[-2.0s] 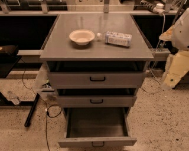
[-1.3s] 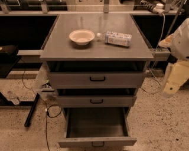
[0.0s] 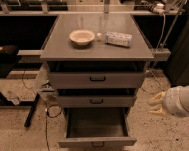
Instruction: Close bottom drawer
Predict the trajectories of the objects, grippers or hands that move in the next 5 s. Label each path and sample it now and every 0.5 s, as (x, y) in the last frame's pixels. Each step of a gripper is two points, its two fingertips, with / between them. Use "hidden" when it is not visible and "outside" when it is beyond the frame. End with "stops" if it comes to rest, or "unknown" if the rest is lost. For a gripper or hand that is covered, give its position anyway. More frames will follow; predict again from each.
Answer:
robot gripper with yellow fingers: (148, 103)/(149, 111) (147, 104)/(148, 109) (147, 104)/(148, 108) (141, 110)/(142, 114) (137, 118)/(138, 121) (134, 122)/(134, 125) (131, 125)/(131, 129) (130, 126)/(130, 129) (129, 127)/(129, 131) (128, 128)/(127, 131) (125, 131)/(126, 133)

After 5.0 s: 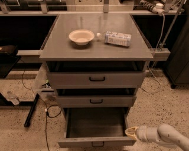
gray drawer with black handle: (97, 127) (97, 127) (97, 127) (97, 127) (97, 127) (97, 127) (97, 127) (97, 122) (97, 115) (97, 112) (97, 110)
robot gripper with yellow fingers: (125, 131)/(126, 133) (123, 136)/(123, 139) (121, 141)/(121, 143) (119, 143)/(119, 146) (118, 145)/(119, 147) (118, 144)/(119, 148) (118, 142)/(120, 150) (118, 137)/(119, 150) (115, 134)/(115, 146) (111, 126)/(111, 131) (109, 119)/(109, 121)

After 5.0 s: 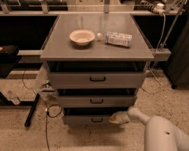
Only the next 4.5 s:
robot gripper with yellow fingers: (109, 119)/(109, 121) (109, 118)/(109, 120) (110, 117)/(110, 123) (111, 116)/(111, 129) (113, 115)/(113, 134) (110, 119)/(110, 127) (107, 118)/(107, 119) (109, 116)/(109, 118) (109, 116)/(109, 118) (109, 114)/(110, 127)

